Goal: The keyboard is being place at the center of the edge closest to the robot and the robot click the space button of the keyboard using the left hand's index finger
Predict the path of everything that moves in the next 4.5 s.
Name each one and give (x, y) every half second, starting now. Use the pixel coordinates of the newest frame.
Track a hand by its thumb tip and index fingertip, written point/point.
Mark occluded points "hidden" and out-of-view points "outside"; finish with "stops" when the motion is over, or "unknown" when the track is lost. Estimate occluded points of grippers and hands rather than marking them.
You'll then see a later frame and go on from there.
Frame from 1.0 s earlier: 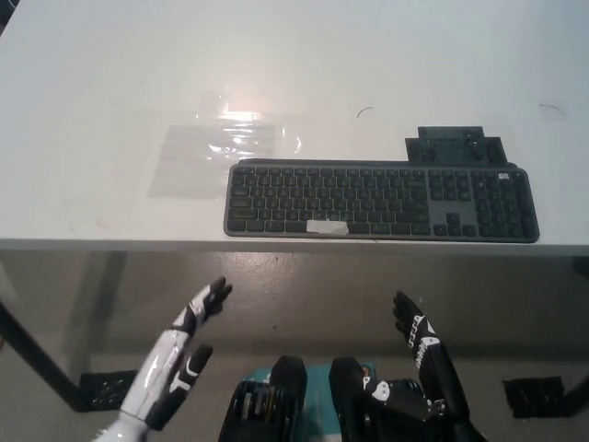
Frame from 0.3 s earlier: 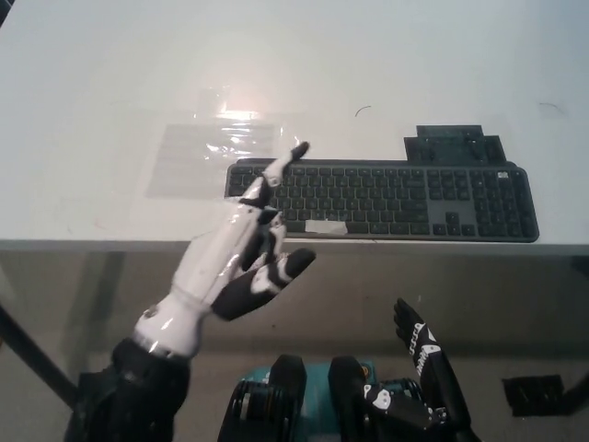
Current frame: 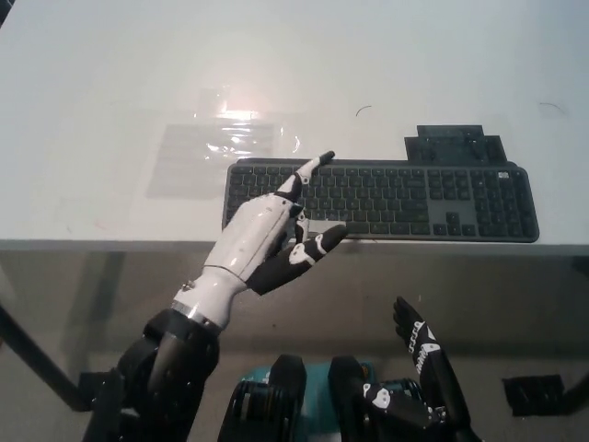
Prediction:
left robot hand: (344, 229)/(332, 154) (341, 248)/(323, 203) (327, 247)/(305, 215) (331, 257)/(307, 222) (340, 272)/(315, 227) (340, 278)/(315, 228) (365, 299)/(348, 227) (331, 401)/(341, 266) (262, 394)/(279, 325) (241, 386)/(254, 347)
right robot hand: (354, 385)/(399, 299) (352, 381)/(399, 295) (352, 378)/(398, 292) (350, 373)/(396, 285) (350, 368)/(395, 279) (349, 367)/(395, 277) (350, 368)/(396, 279) (351, 368)/(395, 281) (346, 373)/(387, 285) (344, 377)/(383, 288)

